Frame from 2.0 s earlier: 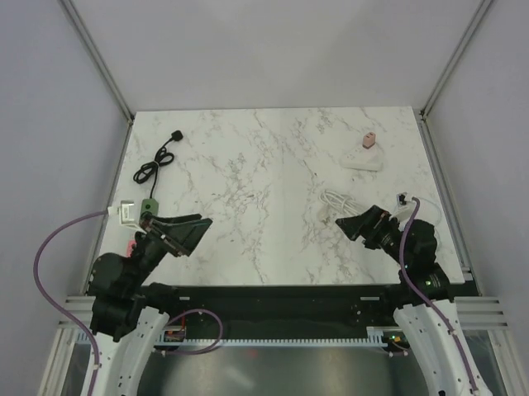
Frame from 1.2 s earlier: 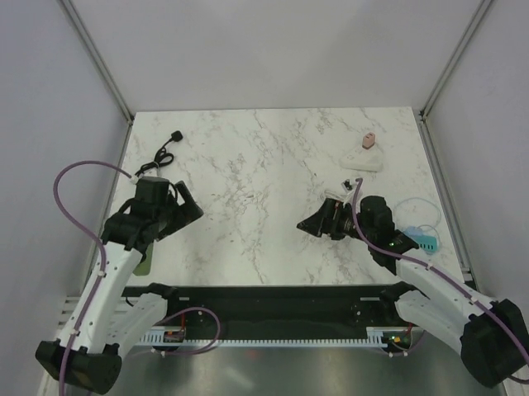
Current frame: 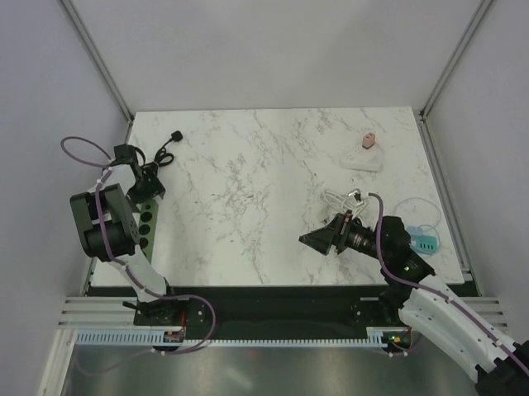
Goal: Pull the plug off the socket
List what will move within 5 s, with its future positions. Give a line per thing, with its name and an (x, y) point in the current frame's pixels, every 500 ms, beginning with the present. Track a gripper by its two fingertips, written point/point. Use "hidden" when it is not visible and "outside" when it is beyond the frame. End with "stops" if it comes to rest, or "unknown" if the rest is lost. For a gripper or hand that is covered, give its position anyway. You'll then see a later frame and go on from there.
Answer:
green power strip: (146, 237) (148, 235) (181, 234) (209, 236) (211, 236) (211, 236) (211, 236) (211, 236) (209, 237) (211, 235) (229, 221)
pink square plug: hidden hidden (165, 247) (188, 246) (192, 247) (192, 247) (192, 247) (192, 247) (192, 249) (192, 246) (205, 222)
bundled black power cord: (157, 163) (158, 163) (173, 160) (202, 167) (216, 181) (209, 176) (207, 175) (208, 176) (210, 176) (217, 174) (247, 171)
robot's left gripper: (141, 211)/(161, 198) (146, 210)/(161, 202) (186, 205)/(201, 200) (219, 208)/(235, 205) (208, 184)/(234, 178) (170, 175)/(198, 164) (168, 178)/(194, 165) (177, 180)/(202, 167) (182, 182)/(206, 170) (183, 180)/(206, 168) (207, 184)/(228, 178)
robot's right gripper: (300, 238)/(310, 233) (300, 240)/(310, 236) (299, 240)/(313, 239) (296, 246)/(312, 245) (271, 254)/(291, 251) (222, 203)/(248, 204) (223, 193)/(246, 190) (220, 192)/(234, 189) (224, 190)/(232, 189) (237, 188)/(237, 188) (273, 186)/(273, 186)

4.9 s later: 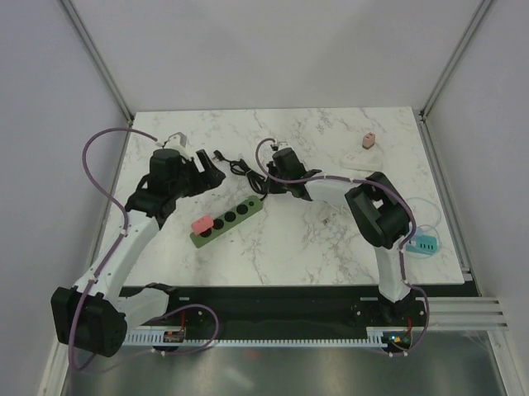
green power strip: (226, 222) (246, 213) (248, 213) (248, 213) (248, 213) (248, 213) (248, 213) (248, 213) (248, 213) (248, 214) (246, 223)
pink square plug: (203, 224) (221, 208) (222, 207) (222, 207) (222, 207) (222, 207) (222, 207) (222, 207) (222, 207) (222, 208) (221, 212)
bundled black power cord: (244, 171) (270, 173) (273, 173) (274, 173) (274, 173) (274, 173) (274, 173) (274, 173) (274, 173) (274, 174) (279, 185)
robot's left gripper: (203, 182)/(224, 175) (213, 197)/(237, 195) (196, 206)/(224, 202) (207, 205)/(235, 204) (208, 206)/(235, 205) (210, 206)/(235, 205) stops
robot's right gripper: (268, 186)/(268, 186) (294, 191)/(296, 191) (293, 193)/(311, 191) (281, 207)/(302, 206) (271, 214)/(291, 211) (263, 213)/(283, 210) (258, 203)/(277, 201) (255, 204)/(256, 204) (255, 204)/(255, 204) (255, 203)/(255, 203) (260, 207)/(260, 207)

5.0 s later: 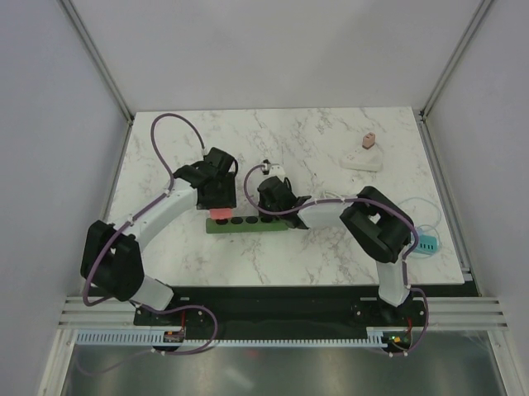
green power strip: (246, 224) (245, 226) (245, 229) (243, 232) (243, 232) (244, 236) (245, 241) (246, 228) (246, 228) (245, 231) (241, 234)
pink square plug: (221, 212) (218, 217) (217, 223) (216, 225) (216, 226) (217, 229) (218, 232) (218, 223) hidden hidden hidden
bundled black power cord: (279, 186) (281, 187) (282, 188) (280, 187) (280, 186) (281, 188) (284, 196) (285, 190) stops
robot's left gripper: (211, 207)/(231, 205) (208, 212)/(228, 209) (206, 219)/(225, 215) (205, 221)/(224, 217) (205, 223)/(224, 219) (206, 225)/(225, 221) (208, 226)/(227, 223) (206, 217)/(224, 213) (207, 218)/(225, 214) (206, 219)/(224, 216) (203, 222)/(222, 219)
robot's right gripper: (260, 207)/(260, 207) (258, 202)/(265, 200) (254, 215)/(271, 209) (258, 223)/(268, 219) (258, 224)/(266, 222) (254, 223)/(262, 220) (249, 224)/(258, 221) (254, 212)/(273, 204) (254, 215)/(269, 205) (252, 230)/(260, 223) (247, 232)/(254, 225)

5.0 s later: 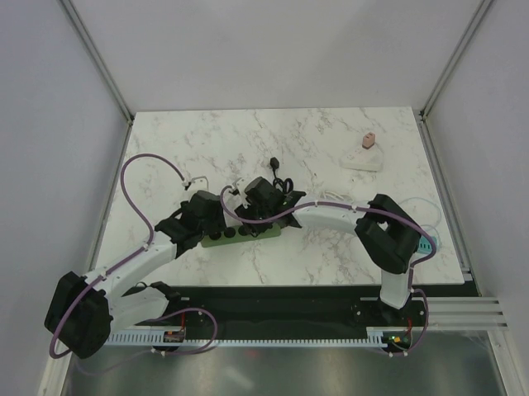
green power strip: (241, 234) (240, 235) (235, 233) (230, 232) (229, 232) (232, 240) (233, 242) (233, 242) (233, 242) (233, 242) (222, 239)
pink square plug: hidden hidden hidden hidden (200, 189) (212, 165) (218, 164) stops
bundled black power cord: (283, 189) (283, 189) (282, 187) (281, 186) (281, 186) (280, 190) (280, 191) (279, 191) (279, 191) (279, 191) (274, 183)
robot's left gripper: (203, 222)/(222, 219) (202, 225)/(221, 221) (207, 216)/(226, 213) (191, 204)/(210, 197) (184, 193)/(200, 182) (205, 163)/(220, 154) (212, 163)/(228, 158) (203, 157)/(225, 151) (197, 164)/(219, 157) (210, 211)/(226, 206) (211, 202)/(226, 199)
robot's right gripper: (247, 232)/(254, 225) (246, 235)/(254, 227) (243, 232)/(251, 226) (238, 230)/(245, 225) (235, 230)/(244, 225) (249, 243)/(260, 234) (278, 228)/(291, 220) (281, 244)/(295, 237) (276, 251)/(296, 243) (262, 230)/(280, 230) (251, 220)/(260, 223)

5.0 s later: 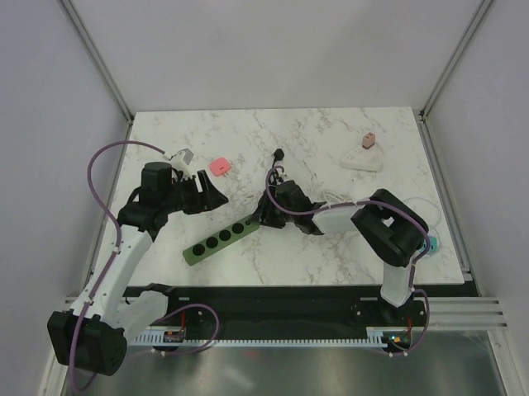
teal power strip: (409, 242) (409, 242) (409, 242) (409, 242) (409, 242) (403, 241) (369, 237) (347, 235) stops
light blue charger plug: hidden hidden (412, 233) hidden (412, 233) (407, 233) hidden (347, 226) stops
bundled black power cord: (274, 182) (270, 181) (264, 174) stops
bundled white power cord: (345, 208) (345, 208) hidden (345, 208) (344, 209) (333, 214) (299, 229) (277, 238) (277, 238) hidden hidden
robot's left gripper: (211, 202)/(227, 199) (210, 202)/(226, 199) (210, 201)/(226, 199) (219, 201)/(237, 199) (241, 205)/(258, 204) (245, 205)/(262, 205) (245, 204)/(262, 204) (246, 200)/(263, 200) (307, 234)/(325, 247) (314, 229)/(331, 247) (326, 230)/(337, 244)
robot's right gripper: (250, 220)/(259, 222) (257, 214)/(268, 219) (245, 203)/(253, 207) (272, 187)/(294, 193) (344, 200)/(368, 210) (321, 205)/(343, 212) (268, 226)/(290, 230) (292, 193)/(316, 198) (350, 186)/(376, 195) (347, 188)/(373, 195) (345, 194)/(369, 200)

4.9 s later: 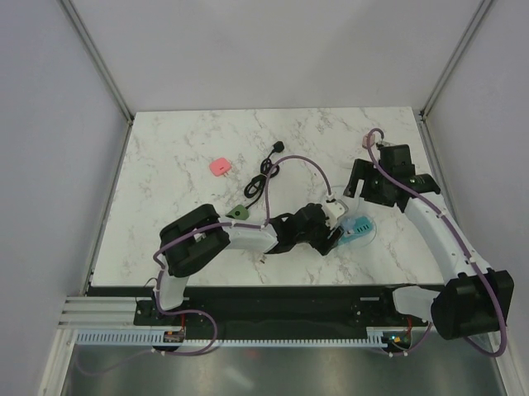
teal power strip: (347, 233) (347, 232) (347, 233) (345, 234) (345, 235) (345, 234) (348, 228) (346, 229) (344, 230) (337, 236) (333, 238)
light blue charger plug: (348, 224) (347, 222) (348, 223) (346, 225) (345, 225) (346, 224) (348, 218) hidden (351, 210) (371, 189) (372, 147)
robot's left gripper: (324, 229)/(337, 244) (327, 231)/(336, 243) (327, 232)/(336, 243) (326, 232)/(335, 243) (326, 232)/(335, 243) (326, 232)/(335, 243) (329, 226)/(338, 237) (328, 226)/(337, 237) (326, 229)/(335, 240) (319, 233)/(328, 244) (310, 223)/(325, 238)
robot's right gripper: (345, 192)/(370, 199) (342, 202)/(364, 207) (335, 212)/(355, 215) (335, 223)/(351, 225) (335, 224)/(352, 225) (336, 223)/(350, 223) (340, 215)/(354, 215) (337, 217)/(352, 216) (339, 213)/(353, 214) (361, 182)/(377, 185) (377, 143)/(393, 147)

